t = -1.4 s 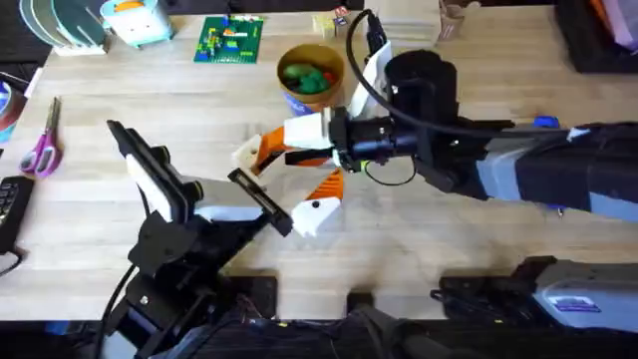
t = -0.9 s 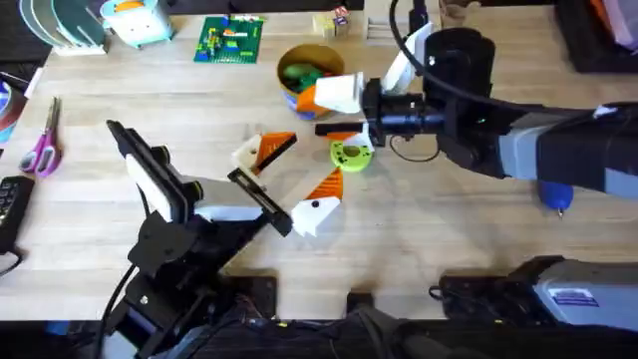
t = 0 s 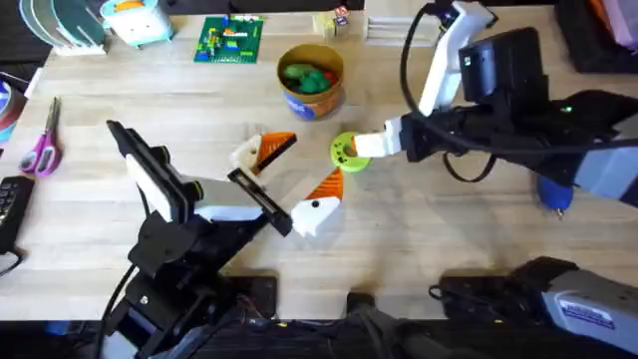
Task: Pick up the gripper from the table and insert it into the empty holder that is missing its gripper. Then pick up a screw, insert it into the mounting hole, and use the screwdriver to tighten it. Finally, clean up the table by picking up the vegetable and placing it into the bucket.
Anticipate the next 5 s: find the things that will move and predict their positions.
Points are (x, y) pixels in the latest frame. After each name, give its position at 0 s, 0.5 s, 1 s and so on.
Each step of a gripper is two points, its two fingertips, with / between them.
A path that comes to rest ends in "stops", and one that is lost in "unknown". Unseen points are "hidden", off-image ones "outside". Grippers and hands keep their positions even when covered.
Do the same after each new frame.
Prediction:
orange gripper finger with black pad: (274, 149) (274, 149) (274, 149) (274, 149) (274, 149) (274, 149) (274, 149) (274, 149) (276, 151) (288, 157) (297, 162)
left gripper: (295, 136)/(340, 168) (295, 136)/(340, 168) (295, 136)/(340, 168) (295, 136)/(340, 168) (295, 136)/(340, 168) (295, 136)/(340, 168) (295, 136)/(340, 168) (295, 136)/(340, 168) (297, 138)/(342, 169) (313, 148)/(352, 187) (324, 154)/(359, 200)
right gripper: (345, 149)/(350, 153) (340, 152)/(346, 158) (336, 155)/(341, 164) (334, 157)/(339, 165) (336, 156)/(340, 160) (337, 151)/(340, 155) (326, 123)/(330, 127) (291, 111)/(295, 114) (261, 144)/(265, 147) (269, 150)/(273, 153) (272, 159)/(276, 162)

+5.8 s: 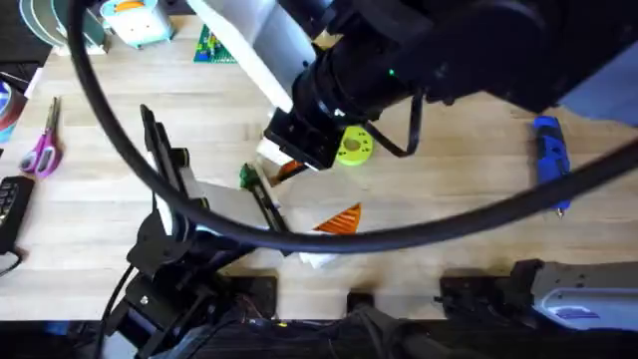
orange gripper finger with black pad: (298, 164) (298, 164) (298, 164) (298, 166) hidden (307, 172) (318, 184) stops
small black screw: hidden hidden hidden hidden hidden (286, 172) (294, 186) stops
left gripper: (326, 156)/(360, 202) (326, 156)/(360, 203) (326, 157)/(361, 205) (327, 158)/(361, 205) (327, 157)/(361, 204) (333, 165)/(354, 194) (343, 177)/(345, 179) stops
right gripper: (275, 164)/(279, 167) (276, 165)/(280, 168) (277, 164)/(281, 169) (270, 162)/(281, 175) (321, 128)/(317, 173) (422, 89)/(383, 169) (466, 88)/(434, 142) (549, 74)/(520, 77) (605, 127)/(544, 120) (581, 150)/(529, 148) (569, 150)/(529, 148)

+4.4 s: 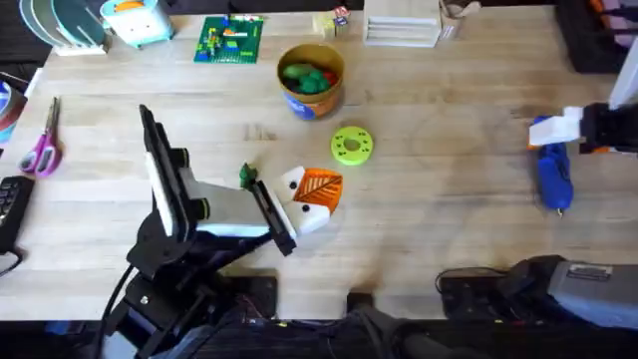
blue electric screwdriver: (552, 165) (553, 165) (553, 165) (553, 165) (551, 164) (584, 76) (596, 22) (447, 49) (323, 71) (261, 83) (264, 86)
right gripper: (583, 151)/(529, 148) (572, 150)/(529, 148) (560, 150)/(529, 148) (553, 149)/(528, 147) (551, 148)/(527, 146) (588, 65)/(568, 59) outside (404, 15)/(381, 42) (326, 43)/(307, 72) (250, 73)/(235, 103) (253, 76)/(238, 106)

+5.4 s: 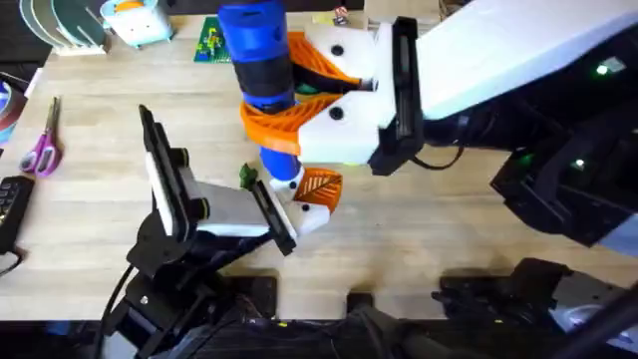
orange gripper finger with black pad: (317, 183) (317, 183) (317, 183) (317, 183) (317, 183) (317, 183) (316, 183) (310, 177) (295, 157) (287, 155) (280, 154)
small black screw: (293, 184) hidden hidden (293, 184) (293, 184) (293, 184) (293, 184) (288, 177) (275, 157) hidden hidden
blue electric screwdriver: (265, 88) (266, 96) (267, 99) (312, 55) (393, 34) (438, 43) hidden hidden (411, 99) stops
left gripper: (341, 176)/(343, 177) (341, 176)/(343, 177) (341, 176)/(343, 177) (341, 176)/(343, 177) (341, 176)/(343, 177) (341, 176)/(343, 177) (341, 175)/(343, 178) (336, 170)/(347, 183) (319, 150)/(352, 193) (297, 150)/(320, 175) (276, 150)/(288, 157)
right gripper: (255, 78)/(240, 108) (258, 86)/(244, 116) (260, 88)/(246, 118) (305, 27)/(288, 49) (385, 10)/(369, 26) (421, 41)/(412, 58) (397, 83)/(392, 111) (401, 66)/(389, 122) (402, 57)/(387, 88) (406, 60)/(390, 90) (409, 63)/(394, 93)

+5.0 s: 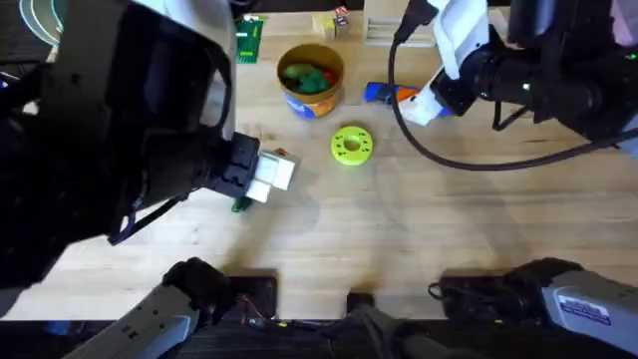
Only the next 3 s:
orange gripper finger with black pad: (280, 154) hidden (211, 172) (233, 180) (243, 176) hidden hidden
green toy asparagus bundle: (245, 187) (245, 187) (245, 187) (249, 190) (252, 183) (280, 103) (305, 62)
left gripper: (276, 150)/(288, 157) (207, 148)/(269, 151) (219, 179)/(268, 182) (239, 187)/(261, 188) (248, 182)/(257, 183) (275, 93)/(284, 94) (282, 36)/(323, 35)

